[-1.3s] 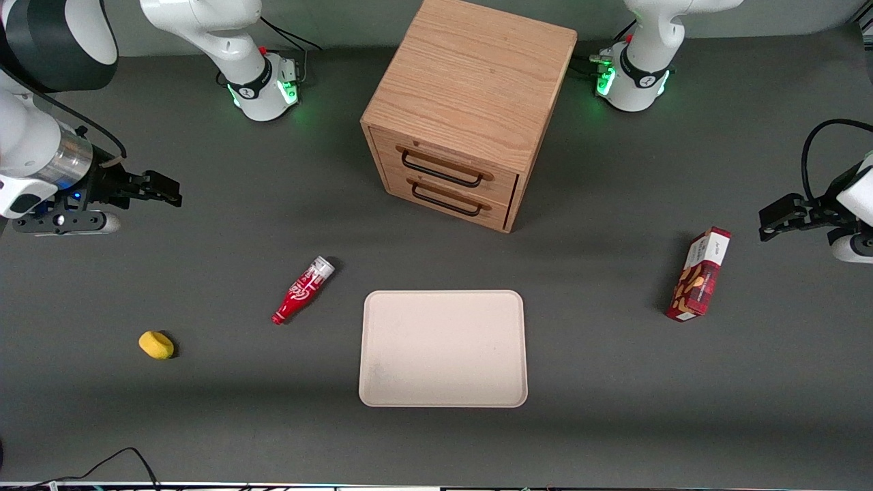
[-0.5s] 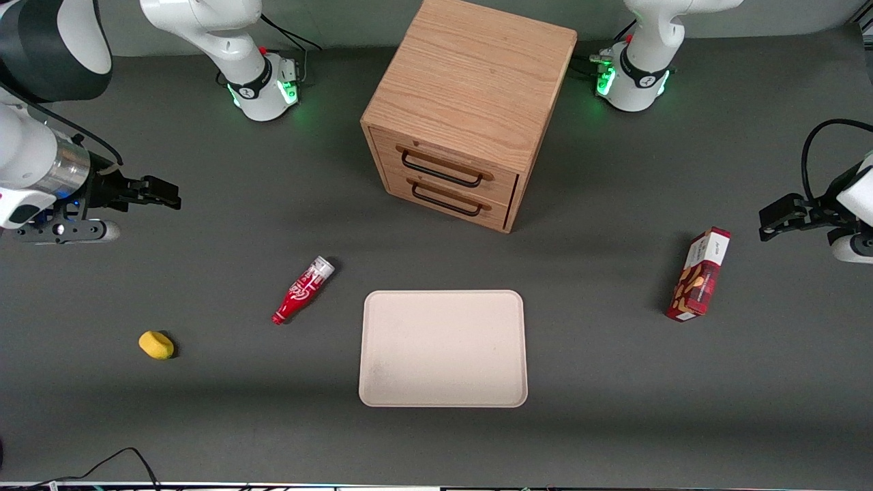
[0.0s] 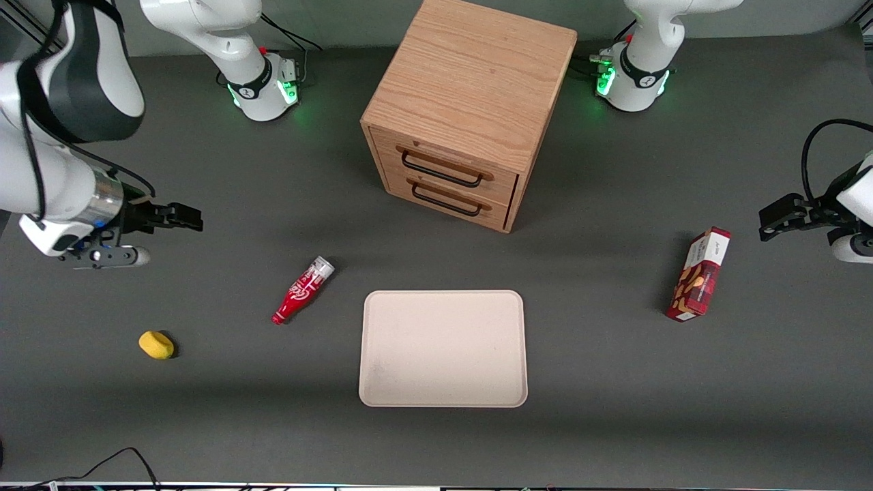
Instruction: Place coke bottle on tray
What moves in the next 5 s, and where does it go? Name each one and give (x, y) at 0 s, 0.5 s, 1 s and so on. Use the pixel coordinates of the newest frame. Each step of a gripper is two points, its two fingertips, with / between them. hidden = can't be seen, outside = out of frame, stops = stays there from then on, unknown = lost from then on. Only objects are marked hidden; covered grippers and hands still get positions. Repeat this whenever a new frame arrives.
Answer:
red coke bottle: (304, 289) (304, 289) (304, 289) (304, 289) (304, 289) (306, 290) (308, 293) (302, 292) (281, 279) (246, 253) (252, 255)
gripper: (156, 229)/(201, 227) (213, 254)/(252, 257) (253, 276)/(288, 286) (275, 284)/(305, 300) (285, 287)/(313, 306) (291, 290)/(316, 309) (296, 295)/(312, 307) (295, 295)/(311, 307) (272, 278)/(291, 290) (221, 243)/(245, 256) (223, 249)/(247, 261)

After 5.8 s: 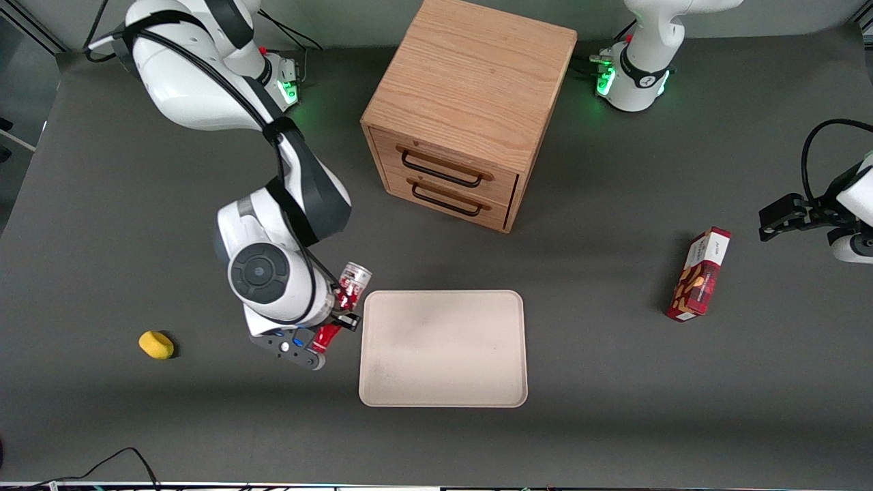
red coke bottle: (340, 307) (361, 321) (378, 336) stops
gripper: (324, 310)/(347, 321) (354, 330)/(376, 338) (364, 347)/(387, 349) (366, 347)/(388, 347) (363, 349)/(392, 348) (358, 349)/(395, 348) (352, 346)/(391, 345) (311, 307)/(355, 310) (239, 255)/(284, 257) (161, 195)/(206, 195) (133, 175)/(181, 172)

